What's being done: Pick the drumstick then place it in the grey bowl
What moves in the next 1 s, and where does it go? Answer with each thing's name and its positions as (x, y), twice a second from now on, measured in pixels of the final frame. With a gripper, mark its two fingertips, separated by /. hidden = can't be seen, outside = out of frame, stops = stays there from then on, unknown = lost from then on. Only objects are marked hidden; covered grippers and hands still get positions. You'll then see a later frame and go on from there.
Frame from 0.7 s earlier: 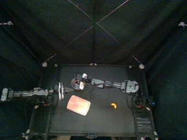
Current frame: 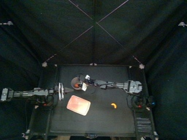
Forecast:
right gripper: (78, 85)/(79, 79) (90, 87)/(90, 82) (97, 90)/(97, 86)

